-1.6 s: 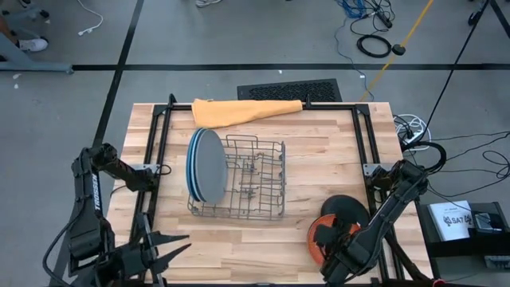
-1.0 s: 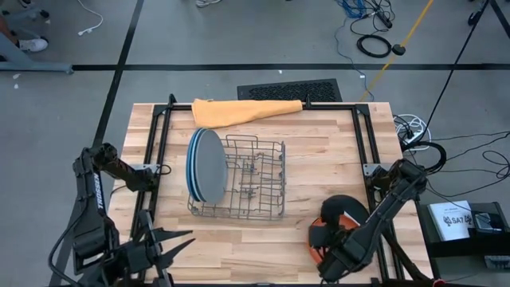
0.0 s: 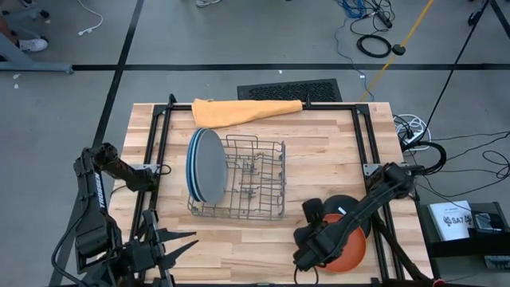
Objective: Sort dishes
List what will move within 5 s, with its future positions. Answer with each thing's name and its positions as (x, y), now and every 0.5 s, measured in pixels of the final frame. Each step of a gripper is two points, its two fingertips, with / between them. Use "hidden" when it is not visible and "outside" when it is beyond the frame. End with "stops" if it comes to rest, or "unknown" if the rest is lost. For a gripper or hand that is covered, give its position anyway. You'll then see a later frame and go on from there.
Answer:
orange plate: (339, 243) (338, 245) (337, 247) (333, 249) (319, 249) (305, 250) (279, 236) (234, 199) (227, 184) (230, 158) (227, 157)
teal plate: hidden hidden hidden (331, 250) (326, 251) (321, 251) stops
robot's left gripper: (197, 234)/(199, 241) (197, 234)/(199, 241) (197, 234)/(199, 241) (197, 234)/(199, 241) (197, 233)/(199, 240) (197, 233)/(199, 240) (197, 233)/(199, 240) (194, 237)/(196, 244) (178, 239)/(180, 246) (178, 187)/(181, 193) (176, 166)/(179, 172)
robot's right gripper: (317, 226)/(314, 216) (315, 227)/(311, 218) (316, 226)/(315, 223) (320, 221)/(320, 221) (298, 220)/(298, 220) (296, 221)/(296, 221) (275, 231)/(275, 231) (236, 180)/(236, 180) (210, 157)/(210, 157) (221, 131)/(221, 131) (214, 125)/(214, 125)

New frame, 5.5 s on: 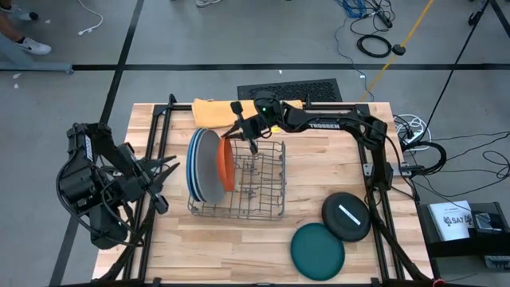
robot's left gripper: (177, 157)/(180, 163) (177, 156)/(181, 161) (177, 156)/(181, 161) (177, 156)/(181, 161) (178, 154)/(181, 160) (178, 155)/(181, 160) (179, 152)/(183, 158) (203, 161)/(207, 166) (255, 210)/(255, 216) (280, 249)/(277, 253) (290, 254)/(287, 255)
robot's right gripper: (221, 137)/(221, 137) (219, 143)/(219, 143) (222, 146)/(222, 146) (222, 147)/(221, 145) (223, 149)/(220, 139) (237, 143)/(233, 131) (280, 158)/(280, 145) (309, 195)/(308, 183) (321, 237)/(322, 228) (331, 263)/(333, 255) (344, 275)/(346, 268)

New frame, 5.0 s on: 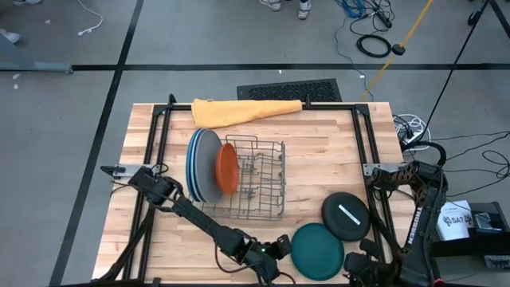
robot's left gripper: (290, 254)/(287, 255) (291, 247)/(288, 248) (295, 242)/(292, 245) (320, 234)/(320, 238) (323, 228)/(323, 233) (326, 223)/(323, 227) (326, 211)/(323, 214) stops
robot's right gripper: (344, 275)/(346, 268) (351, 269)/(356, 264) (352, 264)/(355, 258) (355, 260)/(359, 254) (361, 257)/(365, 251) (355, 256)/(358, 250) (348, 251)/(353, 238) (349, 245)/(355, 231) (348, 243)/(354, 230) (349, 230)/(357, 218) (352, 226)/(358, 219)

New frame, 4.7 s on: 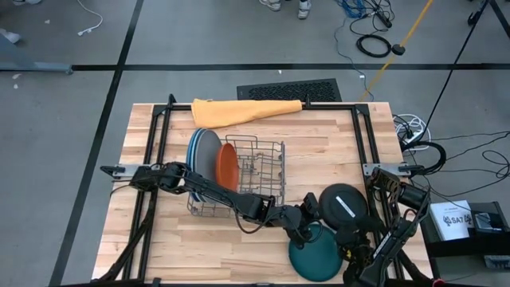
teal plate: (316, 253) (316, 253) (316, 253) (321, 252) (322, 252) (323, 252) (326, 242) (315, 250) (279, 226) (257, 221) (249, 210)
robot's left gripper: (325, 214)/(323, 217) (320, 213)/(318, 216) (297, 254)/(293, 255) (293, 255)/(289, 256) (300, 256)/(296, 257) (304, 253)/(298, 255) (305, 254)/(305, 254) (293, 264)/(293, 264) (252, 244)/(252, 244) (229, 234)/(229, 234) (215, 227)/(215, 227)
robot's right gripper: (349, 229)/(358, 218) (352, 230)/(356, 226) (351, 249)/(352, 247) (350, 252)/(351, 249) (349, 252)/(350, 250) (348, 253)/(350, 250) (349, 252)/(350, 250) (338, 248)/(340, 245) (316, 249)/(318, 243) (279, 256)/(277, 237) (264, 239)/(261, 226)

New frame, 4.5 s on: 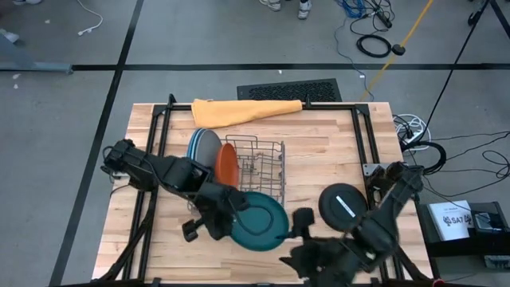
teal plate: (257, 221) (249, 210) (242, 200) (235, 189) (229, 166) (237, 166) (238, 168) stops
robot's left gripper: (229, 234)/(229, 234) (215, 227)/(215, 227) (224, 205)/(219, 209) (186, 114)/(188, 130) (146, 93)/(146, 110) (148, 107)/(147, 124) (148, 110)/(146, 127) (149, 112)/(147, 129) (150, 112)/(148, 129) (183, 133)/(180, 149) (243, 157)/(239, 171)
robot's right gripper: (279, 256)/(277, 237) (264, 239)/(261, 226) (260, 234)/(260, 232) (241, 205)/(242, 204) (222, 178)/(223, 178) (232, 177)/(233, 176) (233, 180)/(234, 179) (227, 183)/(237, 179) (225, 186)/(238, 176) (283, 192)/(294, 178) (320, 233)/(330, 219)

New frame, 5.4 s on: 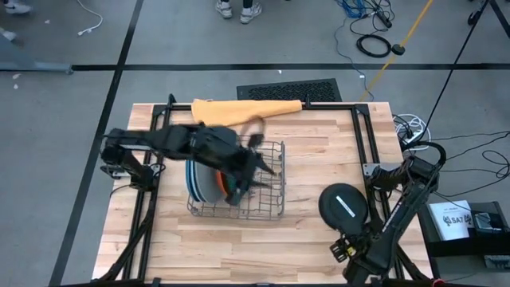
black plate with white label: (343, 207) (337, 206) (334, 205) (334, 205) (333, 205) (333, 205) (332, 204) (330, 207) stops
robot's left gripper: (275, 176)/(271, 186) (243, 139)/(240, 152) (265, 153)/(262, 165) (269, 152)/(266, 164) stops
robot's right gripper: (344, 237)/(357, 229) (336, 230)/(348, 222) (312, 248)/(321, 237) (335, 227)/(340, 215) (338, 224)/(341, 213) (338, 223)/(338, 216) (336, 220)/(336, 218) (333, 222)/(333, 222) (333, 223)/(333, 223) stops

